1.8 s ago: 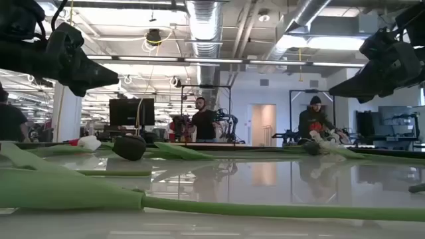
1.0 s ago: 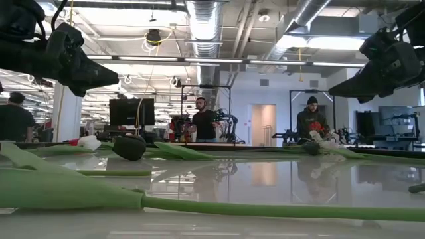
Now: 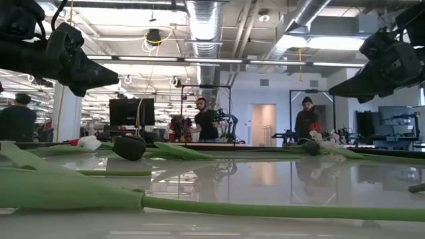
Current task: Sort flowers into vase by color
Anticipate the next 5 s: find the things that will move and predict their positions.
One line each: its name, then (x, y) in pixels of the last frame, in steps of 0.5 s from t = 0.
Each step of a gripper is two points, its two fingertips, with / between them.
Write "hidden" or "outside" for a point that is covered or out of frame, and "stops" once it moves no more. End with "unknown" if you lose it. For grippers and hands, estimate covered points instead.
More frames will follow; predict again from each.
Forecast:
red tulip: (121, 145) (121, 145) (121, 145) (121, 145) (121, 145) (121, 145) (121, 145) (121, 145) (121, 145) (131, 145) (147, 145)
robot's left gripper: (118, 82)/(117, 78) (118, 82)/(117, 78) (118, 82)/(117, 77) (119, 81)/(119, 76) (141, 83)/(141, 79) (150, 104)/(152, 105) (157, 130)/(159, 133) (151, 145)/(153, 147) (146, 151)/(146, 151) (153, 151)/(153, 151) (167, 148)/(167, 148)
robot's right gripper: (330, 93)/(330, 93) (330, 92)/(330, 93) (330, 92)/(330, 93) (325, 69)/(324, 70) (320, 78)/(319, 79) (311, 83)/(311, 84) (310, 95)/(309, 96) (309, 103)/(309, 105) stops

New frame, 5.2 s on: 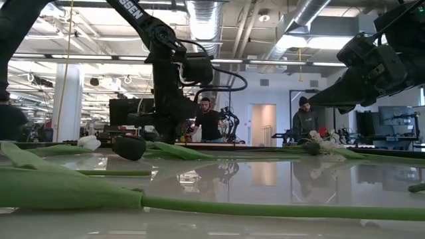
red tulip: (153, 145) (154, 146) (154, 146) (154, 146) (155, 146) (158, 145) (161, 145) (177, 125) (274, 40) hidden hidden
robot's left gripper: (169, 149)/(168, 149) (179, 129)/(175, 134) (171, 118)/(181, 117) (162, 136)/(172, 132) (159, 143)/(169, 139) (159, 161)/(169, 158) (158, 162)/(158, 162) (183, 123)/(183, 123) (265, 46)/(265, 46) outside outside
robot's right gripper: (309, 102)/(308, 103) (308, 100)/(307, 101) (309, 102)/(308, 103) (332, 131)/(330, 132) (344, 148)/(342, 149) (343, 147)/(342, 148) (344, 148)/(342, 148) (344, 148)/(342, 149) (344, 148)/(342, 149) (339, 144)/(337, 145) (334, 141)/(333, 142)

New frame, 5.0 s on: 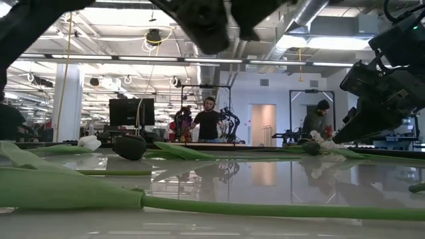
robot's left gripper: outside outside outside outside outside outside outside outside outside (265, 90)/(261, 89) (206, 96)/(204, 97)

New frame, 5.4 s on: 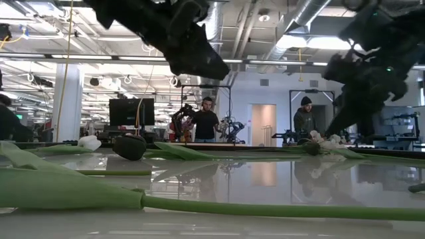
dark tulip with green stem: (353, 154) (353, 154) (353, 154) (324, 105) (276, 24) (284, 27) (289, 25) (267, 18) hidden hidden hidden
robot's left gripper: (225, 76)/(229, 72) (234, 71)/(238, 67) (236, 67)/(239, 63) (238, 62)/(242, 55) (277, 57)/(284, 46) (291, 41)/(301, 30) (298, 29)/(298, 29) (276, 22)/(276, 22) outside outside outside
robot's right gripper: (328, 134)/(327, 134) (339, 136)/(341, 136) (342, 162)/(349, 163) (307, 121)/(308, 122) (271, 19)/(271, 20) (271, 3)/(271, 4) outside/(274, 1) (304, 22)/(298, 38) (316, 95)/(317, 101) (318, 125)/(320, 131) (321, 132)/(323, 137)

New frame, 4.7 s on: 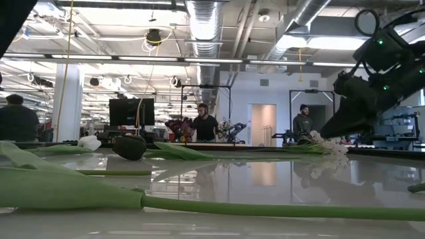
robot's left gripper: outside outside outside outside outside outside outside outside (369, 10)/(374, 3) (223, 24)/(215, 15) (185, 60)/(182, 55)
robot's right gripper: (321, 133)/(323, 138) (320, 132)/(323, 137) (320, 131)/(322, 136) (319, 131)/(322, 136) (319, 131)/(322, 136) (319, 132)/(322, 136) (319, 132)/(322, 136) (319, 132)/(322, 136) (320, 132)/(322, 137) (320, 132)/(322, 136) (318, 124)/(319, 130)

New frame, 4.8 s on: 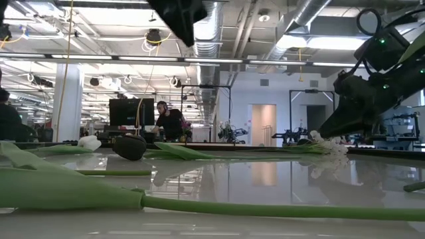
black tulip with broad leaves: (183, 151) (183, 151) (183, 151) (183, 151) (182, 151) (191, 129) (210, 50) (247, 1) (250, 1) (250, 3) (251, 9)
robot's left gripper: (190, 46)/(183, 41) (183, 79)/(181, 74) (179, 84)/(176, 81) (179, 86)/(174, 83) (182, 82)/(178, 79) (202, 57)/(199, 55) (196, 4)/outside outside outside outside outside
robot's right gripper: (320, 131)/(322, 136) (306, 120)/(305, 124) (260, 139)/(258, 139) (248, 150)/(244, 150) (255, 169)/(252, 168) (258, 150)/(258, 150) (251, 64)/(251, 64) outside outside outside (253, 40)/(249, 54)

